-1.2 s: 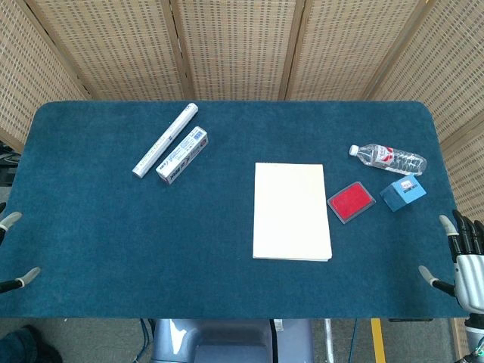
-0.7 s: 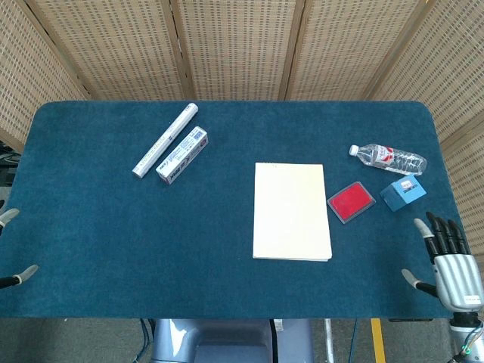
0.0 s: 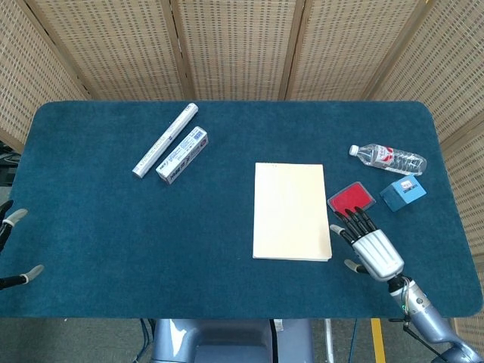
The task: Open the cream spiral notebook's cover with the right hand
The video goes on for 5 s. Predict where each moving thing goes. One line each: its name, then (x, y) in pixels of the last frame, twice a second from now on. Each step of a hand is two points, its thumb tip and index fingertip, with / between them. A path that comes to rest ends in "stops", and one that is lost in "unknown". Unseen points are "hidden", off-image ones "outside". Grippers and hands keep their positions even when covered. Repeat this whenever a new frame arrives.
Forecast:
cream spiral notebook: (291, 212) (291, 212) (291, 212) (291, 211) (287, 208) (281, 199) (279, 198) (280, 200) (288, 220) (297, 255) (301, 274)
left robot hand: (42, 266)/(26, 210) (45, 266)/(29, 210) (45, 266)/(29, 210) (45, 266)/(30, 211) (46, 266)/(30, 211) (46, 265)/(30, 210) (46, 265)/(31, 209) (46, 264)/(31, 209) (47, 265)/(33, 211) (50, 267)/(36, 212) (51, 267)/(38, 212)
right robot hand: (346, 261)/(330, 226) (329, 261)/(313, 232) (324, 261)/(308, 236) (321, 260)/(306, 236) (317, 254)/(302, 229) (311, 242)/(295, 215) (309, 237)/(292, 212) (309, 234)/(299, 219) (315, 245)/(310, 236) (328, 278)/(323, 270) (336, 274)/(331, 265)

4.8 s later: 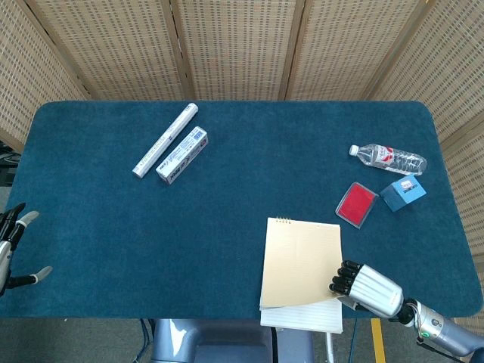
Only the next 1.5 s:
cream spiral notebook: (302, 275) (301, 274) (309, 228) (311, 228)
left robot hand: (51, 268)/(38, 213) (51, 266)/(37, 211) (51, 259)/(37, 206) (57, 256)/(46, 203)
right robot hand: (338, 298)/(332, 290) (334, 239)/(330, 226) (353, 176)/(353, 144) (349, 171)/(356, 125)

